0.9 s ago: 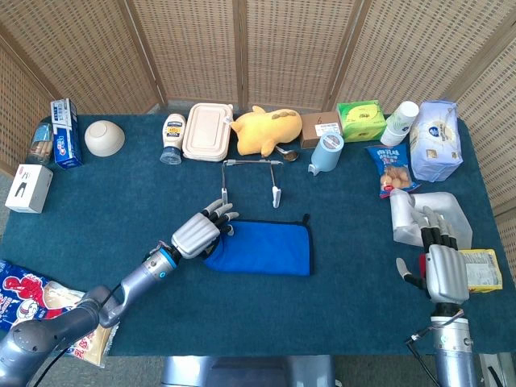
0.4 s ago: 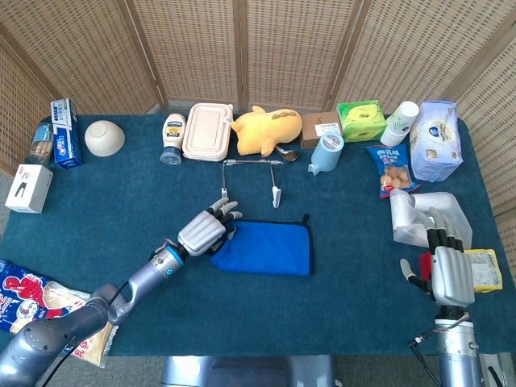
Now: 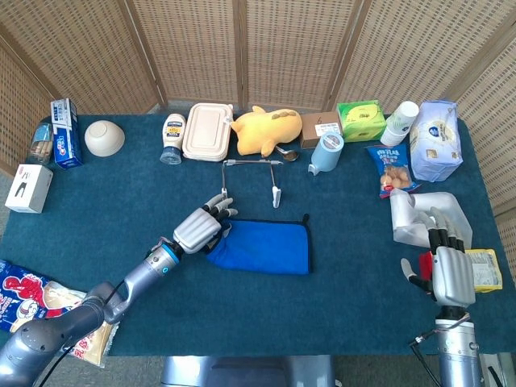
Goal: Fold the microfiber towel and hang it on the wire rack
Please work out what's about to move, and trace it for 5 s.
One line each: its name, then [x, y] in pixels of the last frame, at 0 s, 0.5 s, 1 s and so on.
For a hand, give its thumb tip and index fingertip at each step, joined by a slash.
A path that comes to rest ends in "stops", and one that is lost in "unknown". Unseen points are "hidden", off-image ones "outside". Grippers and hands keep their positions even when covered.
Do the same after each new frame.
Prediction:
blue microfiber towel: [260, 246] [259, 245] [223, 222] [220, 180] [239, 162] [245, 157] [246, 158] [244, 162] [245, 178] stops
left robot hand: [227, 232]/[237, 212] [225, 235]/[228, 224] [213, 212]/[214, 201] [206, 173]/[206, 158] [228, 144]/[227, 128] [244, 135]/[243, 119] [244, 134]/[241, 117] [239, 131]/[230, 105] [247, 141]/[235, 92] [229, 164]/[219, 111] [182, 203]/[174, 151]
right robot hand: [404, 260]/[421, 213] [405, 258]/[423, 212] [406, 260]/[423, 215] [406, 264]/[424, 219] [412, 267]/[432, 223] [420, 270]/[444, 227] [426, 271]/[451, 230] [431, 274]/[456, 232] [434, 276]/[461, 234] [429, 270]/[453, 226] [420, 263]/[440, 217]

